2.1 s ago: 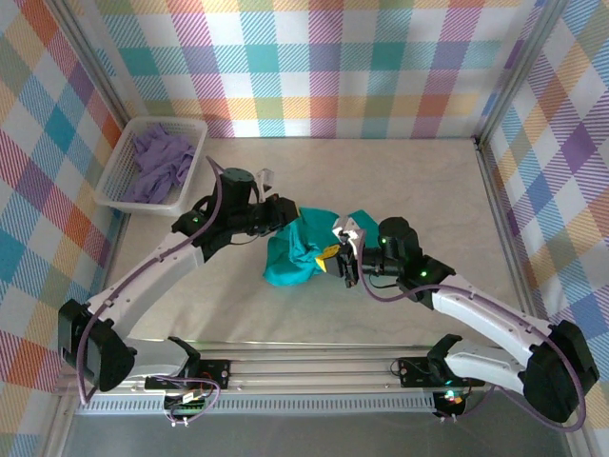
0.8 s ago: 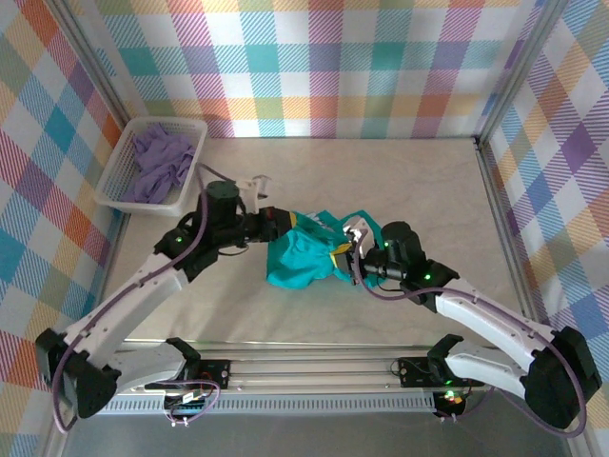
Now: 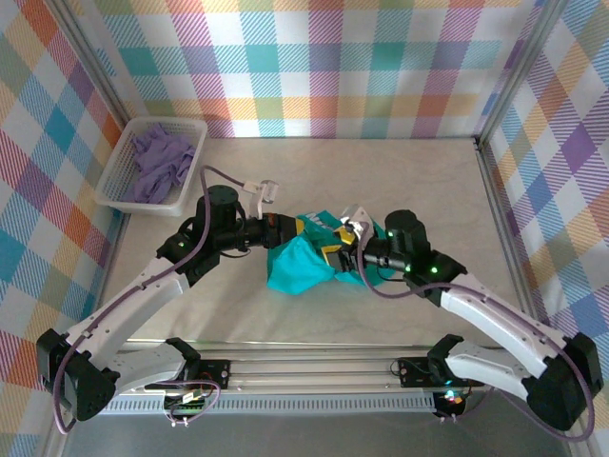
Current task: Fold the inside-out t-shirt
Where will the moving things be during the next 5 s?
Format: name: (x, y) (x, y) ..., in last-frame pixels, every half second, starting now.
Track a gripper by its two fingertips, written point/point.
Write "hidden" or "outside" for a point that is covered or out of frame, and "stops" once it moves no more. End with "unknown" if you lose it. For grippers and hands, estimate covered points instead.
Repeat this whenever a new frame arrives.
robot's left gripper: (302, 225)/(302, 225) (283, 222)/(284, 222) (278, 229)/(290, 230) (298, 235)/(306, 234) (310, 225)/(310, 225) (308, 230)/(308, 230) (307, 225)/(307, 225) (274, 223)/(290, 220) (290, 247)/(300, 242) (296, 230)/(296, 230) (295, 236)/(295, 236)
robot's right gripper: (323, 249)/(334, 235) (312, 243)/(312, 243) (308, 245)/(308, 245) (308, 244)/(308, 244) (320, 246)/(326, 241) (312, 250)/(319, 241) (306, 258)/(318, 243) (312, 246)/(312, 246) (312, 241)/(312, 241) (325, 245)/(338, 233) (324, 255)/(329, 242)

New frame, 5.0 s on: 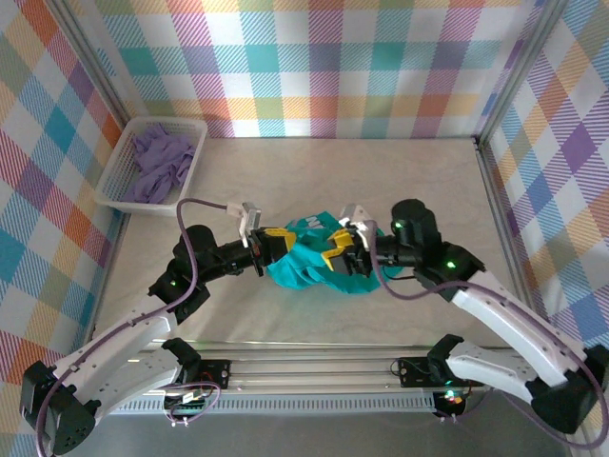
robot's left gripper: (295, 236)/(295, 236) (295, 237)/(295, 237) (292, 235)/(293, 235) (298, 233)/(298, 233) (301, 239)/(301, 239) (290, 235)/(296, 238) (272, 241)/(290, 249) (304, 249)/(311, 252) (313, 254)/(313, 254) stops
robot's right gripper: (324, 255)/(328, 243) (314, 254)/(315, 252) (313, 266)/(313, 266) (320, 277)/(323, 262) (312, 247)/(321, 232) (316, 245)/(316, 245) (313, 237)/(313, 237) (314, 233)/(314, 233) (326, 226)/(330, 225) (341, 261)/(344, 246) (315, 268)/(317, 255)

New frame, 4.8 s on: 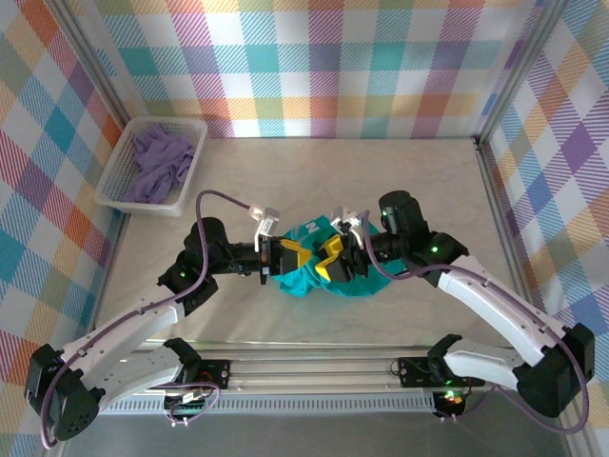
robot's left gripper: (310, 253)/(310, 253) (310, 254)/(310, 254) (308, 251)/(308, 252) (290, 245)/(301, 254) (303, 254)/(306, 258) (290, 249)/(290, 249) (288, 247)/(288, 247) (268, 253)/(283, 258) (257, 250)/(281, 254) (282, 255)/(300, 261) (286, 259)/(301, 265)
robot's right gripper: (317, 268)/(319, 255) (315, 267)/(315, 262) (318, 264)/(318, 264) (316, 264)/(316, 264) (310, 256)/(310, 256) (329, 247)/(341, 235) (318, 250)/(326, 245) (321, 235)/(321, 235) (311, 238)/(311, 238) (312, 236)/(312, 236) (313, 234)/(313, 234)

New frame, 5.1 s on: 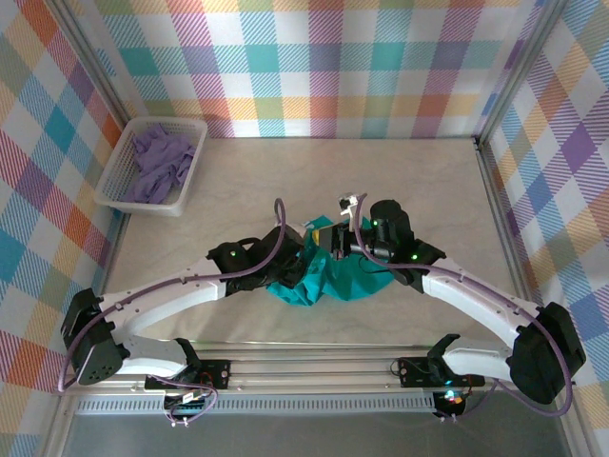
robot's left gripper: (286, 260)/(299, 266) (291, 256)/(292, 257) (287, 251)/(290, 251) (282, 255)/(301, 263) (281, 264)/(296, 272) (287, 268)/(291, 270) (280, 277)/(280, 277) (282, 288)/(282, 288) (260, 301)/(277, 305) (249, 248)/(269, 241) (287, 243)/(287, 243)
robot's right gripper: (314, 234)/(314, 234) (316, 235)/(316, 235) (315, 237)/(315, 237) (311, 235)/(311, 235) (309, 235)/(309, 235) (312, 233)/(312, 233) (315, 240)/(315, 240) (322, 279)/(324, 277) (318, 307)/(324, 298) (328, 231)/(345, 228) (317, 236)/(318, 236)

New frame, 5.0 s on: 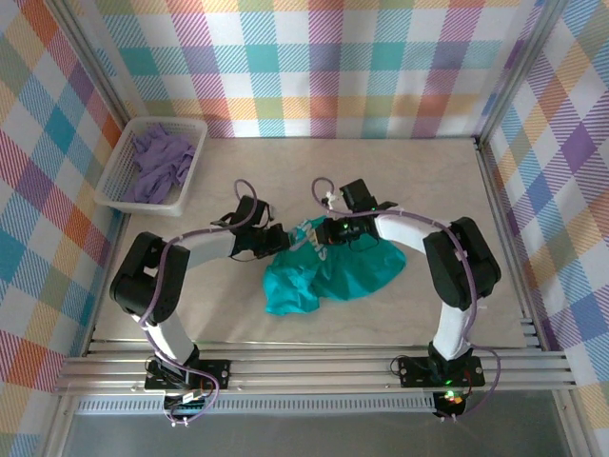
teal t-shirt: (330, 264) (301, 210) (294, 237) (300, 239) (325, 240) (324, 240) (325, 241) (321, 243) (320, 244) stops
robot's left gripper: (286, 244)/(287, 244) (272, 212)/(287, 215) (236, 265)/(261, 257) (239, 270)/(262, 262) (280, 262)/(299, 262) (308, 244)/(316, 247) (310, 234)/(310, 234) (290, 241)/(290, 241) (265, 234)/(281, 237) (290, 248)/(302, 249) (308, 233)/(308, 233)
robot's right gripper: (317, 237)/(319, 237) (348, 225)/(361, 215) (300, 253)/(317, 242) (299, 238)/(299, 238) (339, 223)/(339, 223) (341, 224)/(341, 224) (324, 244)/(340, 229) (325, 238)/(325, 238) (321, 242)/(321, 242) (320, 240)/(320, 240) (335, 241)/(335, 240)

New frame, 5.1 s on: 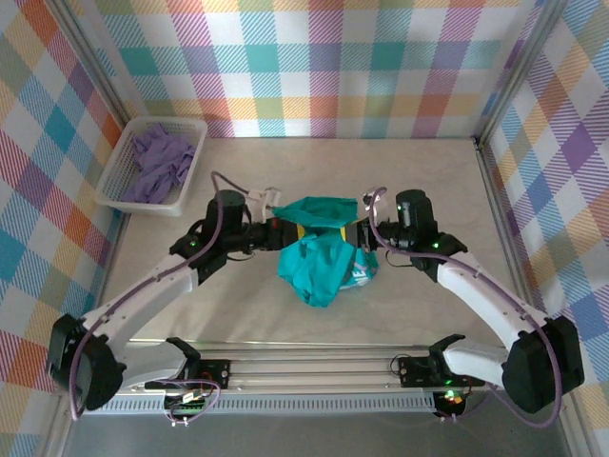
teal t-shirt: (324, 248) (324, 249) (322, 253) (320, 256) (320, 257) (319, 259) (319, 262) (318, 262) (317, 260) (318, 261) (321, 257)
robot's left gripper: (304, 232)/(304, 232) (301, 237)/(301, 237) (290, 236)/(290, 236) (288, 237)/(288, 237) (288, 236)/(288, 236) (288, 236)/(288, 236) (260, 236)/(273, 236) (275, 247)/(287, 251) (265, 241)/(284, 248) (295, 238)/(295, 238) (289, 229)/(289, 229)
robot's right gripper: (341, 231)/(344, 229) (322, 255)/(336, 240) (316, 247)/(316, 247) (315, 232)/(323, 226) (302, 257)/(307, 246) (295, 250)/(295, 250) (293, 231)/(293, 231) (292, 213)/(292, 213) (294, 205)/(294, 205) (299, 206)/(302, 206) (308, 249)/(320, 243)

